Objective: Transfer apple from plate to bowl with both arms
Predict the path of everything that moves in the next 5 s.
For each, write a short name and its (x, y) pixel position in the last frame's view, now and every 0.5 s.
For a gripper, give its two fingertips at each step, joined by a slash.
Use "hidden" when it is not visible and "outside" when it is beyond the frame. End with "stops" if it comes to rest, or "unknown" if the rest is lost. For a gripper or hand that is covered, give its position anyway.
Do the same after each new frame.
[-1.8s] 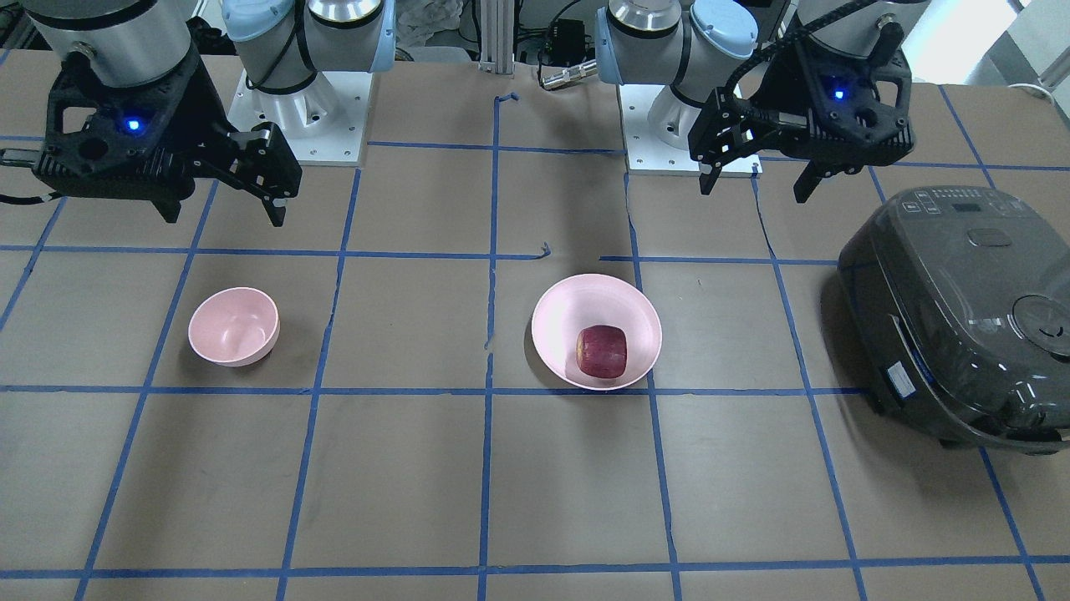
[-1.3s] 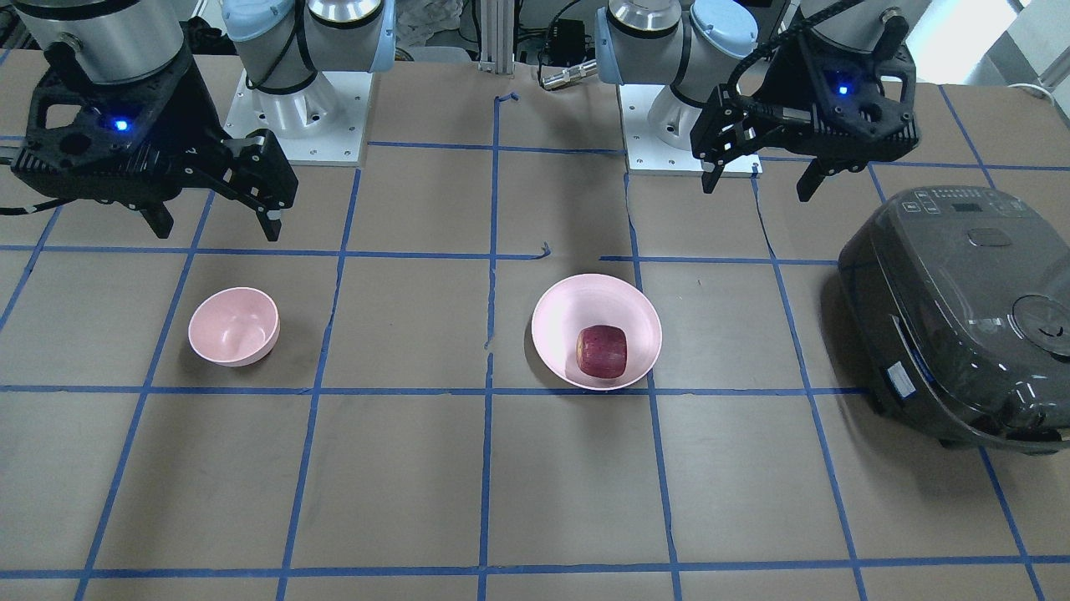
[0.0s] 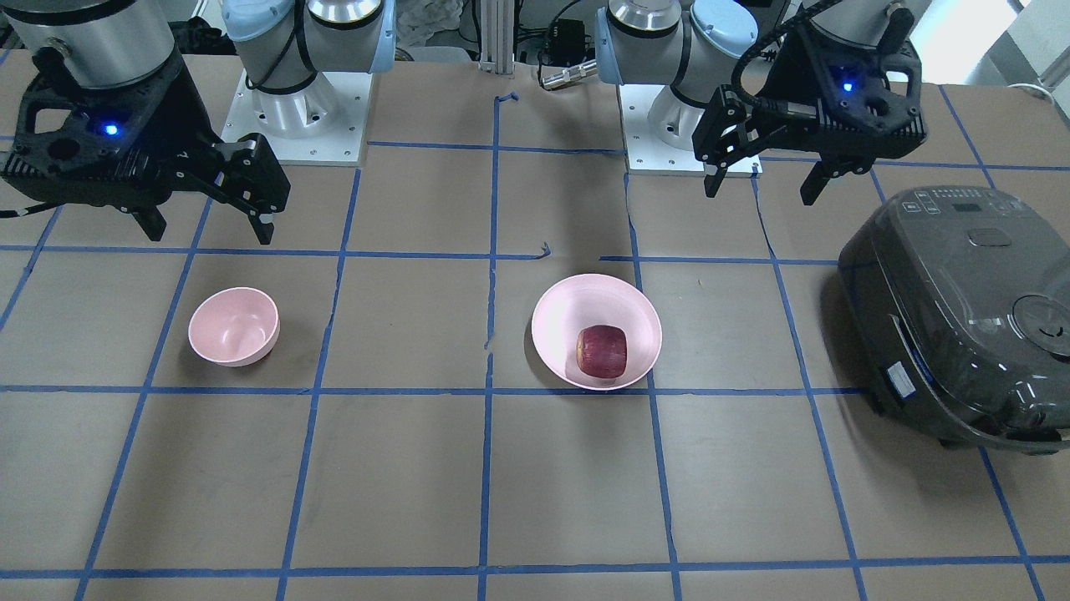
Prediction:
small pink bowl: (232, 326) (232, 326) (232, 326) (232, 326) (232, 326) (232, 326) (232, 326) (231, 326) (246, 335) (271, 347) (369, 337)
robot's left gripper: (803, 197)/(714, 191) (799, 204)/(711, 198) (792, 217)/(705, 211) (737, 285)/(659, 283) (685, 312)/(615, 313) (662, 331)/(596, 332) (642, 340)/(580, 342) (627, 348)/(568, 349) (626, 350)/(569, 350) (618, 353)/(576, 353) (616, 354)/(572, 353)
robot's right gripper: (264, 237)/(165, 233) (265, 237)/(165, 234) (246, 246)/(147, 245) (83, 250)/outside (97, 263)/(7, 276) (193, 327)/(126, 338) (225, 327)/(165, 338) (208, 333)/(184, 337) (194, 338)/(192, 338) (252, 352)/(250, 353) (362, 336)/(359, 336)

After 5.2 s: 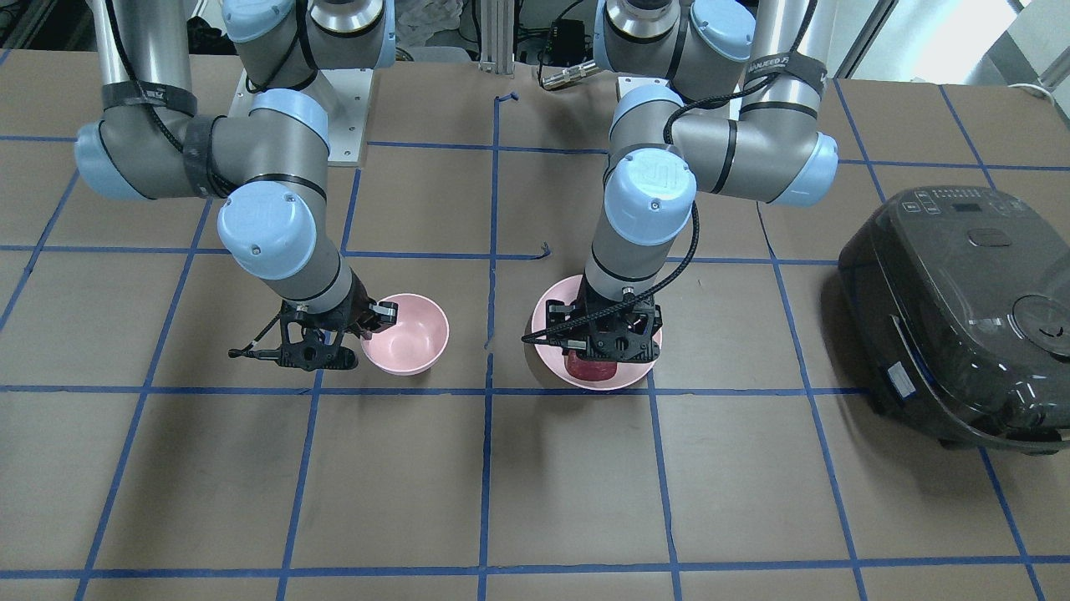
dark red apple: (590, 356) (561, 350) (532, 345) (499, 330) (462, 330) (425, 332) (411, 333) stops
robot's left gripper: (612, 352)/(567, 351) (592, 348)/(546, 346) (556, 340)/(510, 339) (518, 325)/(472, 323) (475, 323)/(429, 321) (439, 325)/(393, 325) (432, 328)/(386, 328) (438, 330)/(381, 330) (451, 329)/(389, 324) (516, 323)/(452, 316) (595, 304)/(530, 298)
robot's right gripper: (368, 332)/(366, 332) (377, 325)/(365, 325) (363, 343)/(310, 340) (286, 352)/(219, 347) (242, 336)/(163, 329) (180, 231)/(82, 223) (177, 194)/(78, 184) (199, 197)/(100, 188) (319, 225)/(224, 217) (327, 231)/(232, 222) (326, 231)/(231, 222)

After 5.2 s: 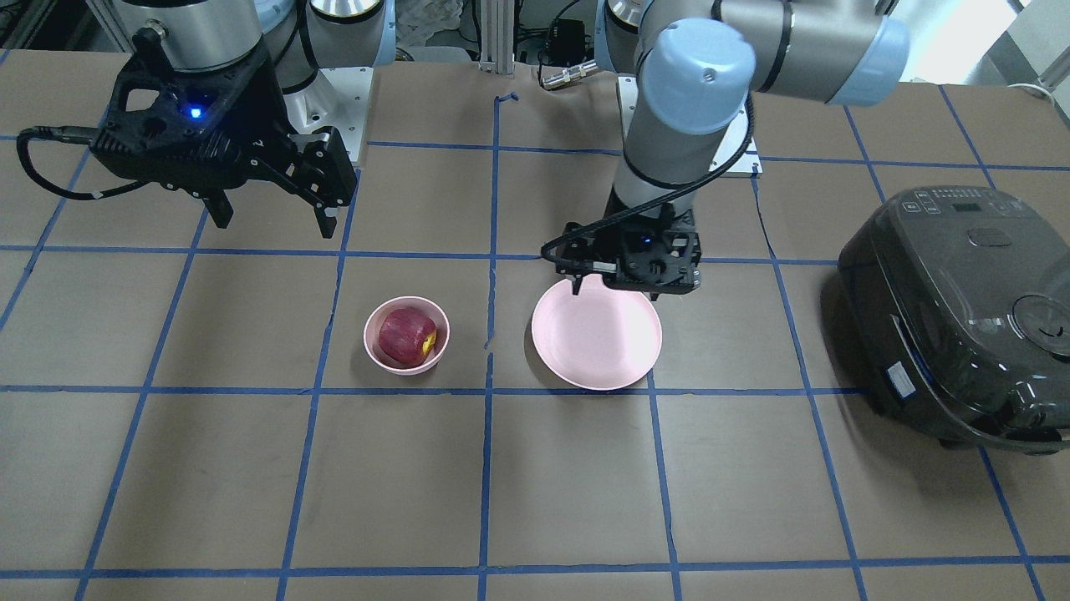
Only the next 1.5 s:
robot's left gripper: (641, 296)/(571, 291) (747, 246)/(665, 248) (772, 221)/(685, 222) (766, 230)/(680, 230)

